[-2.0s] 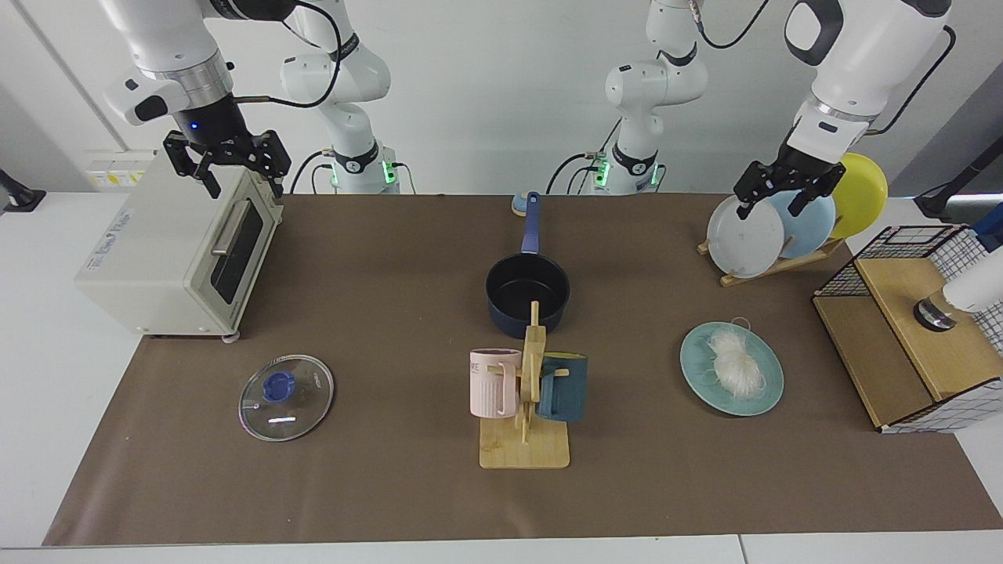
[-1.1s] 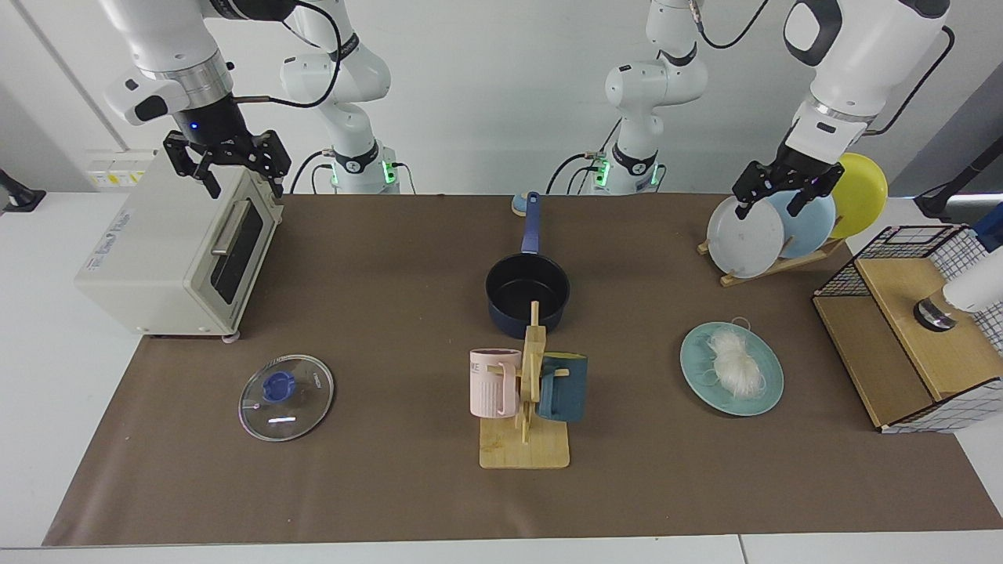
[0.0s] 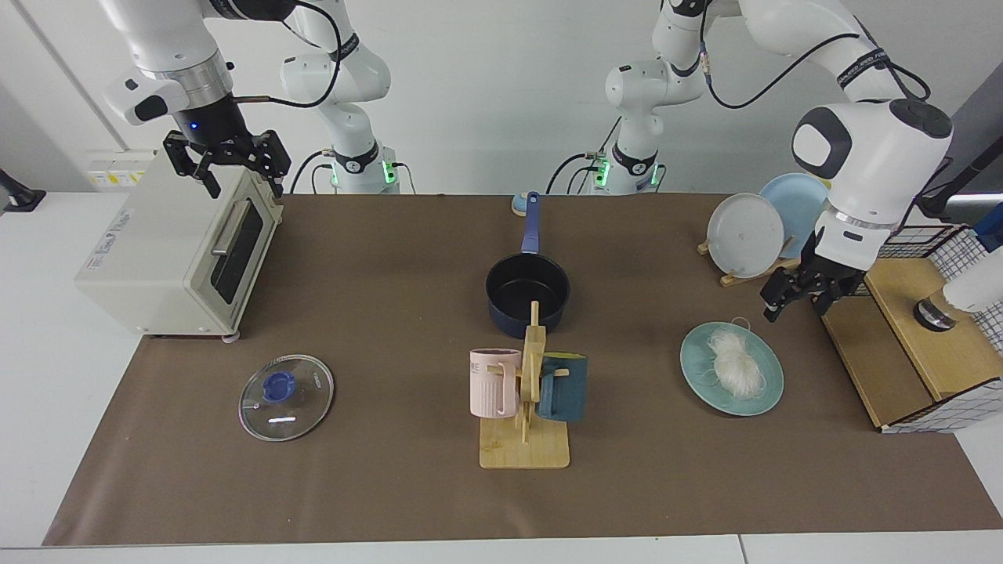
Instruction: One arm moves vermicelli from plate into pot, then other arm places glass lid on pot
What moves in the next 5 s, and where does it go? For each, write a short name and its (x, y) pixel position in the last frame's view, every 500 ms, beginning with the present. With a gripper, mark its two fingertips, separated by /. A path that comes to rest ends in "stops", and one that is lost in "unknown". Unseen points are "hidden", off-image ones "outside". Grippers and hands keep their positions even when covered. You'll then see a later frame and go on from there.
white vermicelli bundle: (735, 362) (735, 362) (735, 362) (735, 362) (735, 362) (737, 365) (726, 325) (651, 293) (563, 278) (524, 274) (525, 284)
glass lid with blue knob: (285, 396) (285, 396) (285, 396) (285, 396) (285, 396) (285, 396) (285, 396) (286, 397) (285, 399) (273, 379) (275, 319)
robot's left gripper: (771, 319)/(815, 312) (741, 362)/(780, 351) (735, 384)/(773, 372) (712, 386)/(750, 376) (718, 380)/(758, 371) (727, 381)/(749, 377) (728, 350)/(748, 345) (636, 300)/(657, 296) (540, 278)/(560, 277) (511, 273)/(530, 273) (512, 283)/(531, 283)
robot's right gripper: (221, 196)/(278, 195) (219, 196)/(277, 195) (210, 206)/(267, 207) (214, 279)/(271, 280) (228, 345)/(283, 342) (244, 371)/(295, 367) (255, 389)/(302, 386) (268, 395)/(311, 391) (278, 399)/(300, 396) (263, 379)/(287, 375) (263, 316)/(287, 312)

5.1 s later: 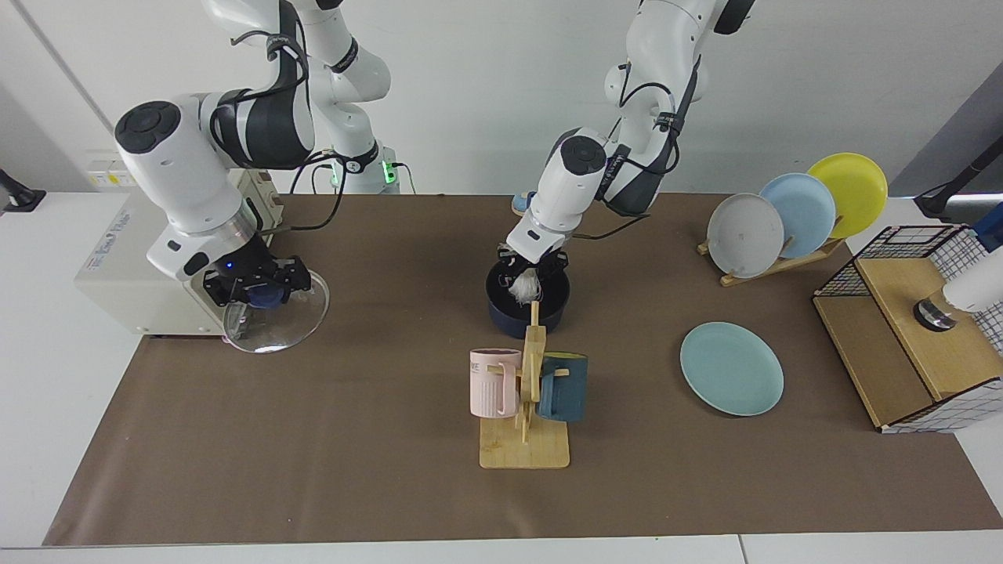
glass lid with blue knob: (276, 310) (307, 288) (338, 286) (358, 287) (389, 289) (456, 293) (506, 291) (530, 292) stops
robot's left gripper: (512, 285)/(530, 286) (517, 299)/(534, 299) (514, 299)/(536, 300) (508, 287)/(549, 288) (559, 278)/(603, 274) (675, 255)/(722, 248) (736, 244)/(782, 238) stops
robot's right gripper: (266, 309)/(290, 304) (297, 287)/(320, 283) (332, 283)/(354, 280) (340, 282)/(363, 280) (371, 287)/(393, 286) (452, 287)/(473, 290) (496, 287)/(515, 292) (527, 288)/(546, 295) stops

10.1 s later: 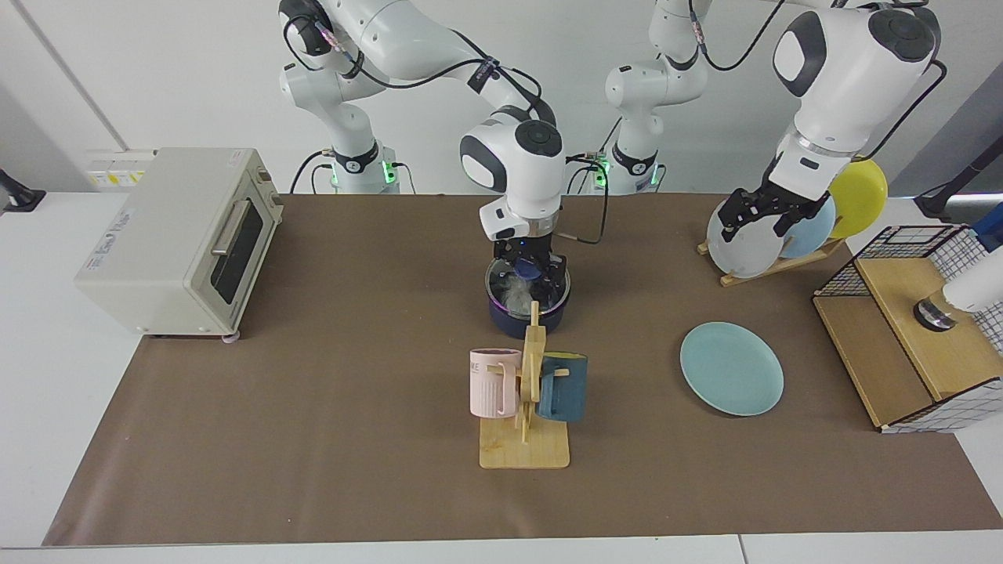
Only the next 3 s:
robot's right gripper: (519, 277)/(537, 285) (520, 280)/(538, 288) (514, 276)/(544, 289) (503, 245)/(546, 261) (413, 215)/(463, 228) (256, 229)/(312, 234) (189, 196)/(248, 199)

